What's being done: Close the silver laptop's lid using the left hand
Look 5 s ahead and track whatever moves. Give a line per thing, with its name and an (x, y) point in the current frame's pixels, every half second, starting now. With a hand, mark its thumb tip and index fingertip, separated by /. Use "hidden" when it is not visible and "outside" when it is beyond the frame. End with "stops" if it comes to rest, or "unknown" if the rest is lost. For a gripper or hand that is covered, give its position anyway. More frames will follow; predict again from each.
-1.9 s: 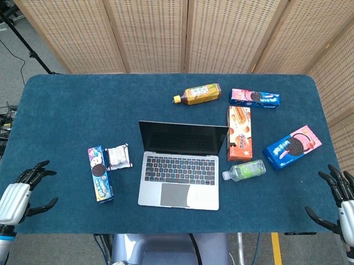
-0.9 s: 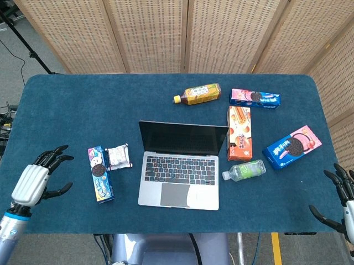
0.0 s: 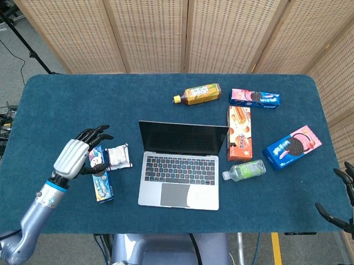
silver laptop: (181, 165) (181, 165) (181, 165) (181, 165) (181, 165) (181, 165) (181, 166) (181, 167) (181, 170) (181, 173) (181, 177)
left robot hand: (107, 163)/(113, 137) (117, 153)/(125, 128) (127, 143)/(136, 118) (144, 138)/(154, 113) (155, 140)/(165, 116) (158, 140)/(167, 118) (162, 142)/(168, 124) (164, 147)/(170, 129) (165, 151)/(170, 133) (168, 158)/(173, 138) (169, 167)/(176, 146)
right robot hand: (316, 203)/(334, 169) (318, 203)/(337, 169) (320, 203)/(339, 169) (321, 203)/(341, 169) (322, 203)/(343, 169) (321, 203)/(342, 169) (322, 203)/(343, 169) (322, 203)/(343, 169) (323, 203)/(345, 169) (325, 203)/(347, 170) (329, 203)/(350, 170)

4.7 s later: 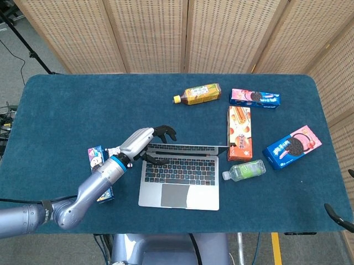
left robot hand: (169, 161)/(176, 140) (169, 172)/(176, 150) (169, 181)/(176, 159) (169, 189)/(177, 168) (169, 197)/(177, 176) (167, 202)/(175, 182) (165, 206)/(173, 186) (164, 209)/(172, 189) (163, 212)/(172, 191) (156, 208)/(164, 187) (129, 181)/(131, 156)
right robot hand: (325, 204)/(348, 170) (332, 203)/(352, 170) (339, 202)/(353, 170) (345, 202)/(353, 171) (349, 205)/(353, 174) (352, 206)/(353, 175) (352, 204)/(353, 173) (351, 203)/(353, 172) (350, 203)/(353, 172) (348, 202)/(353, 171) (342, 202)/(353, 170)

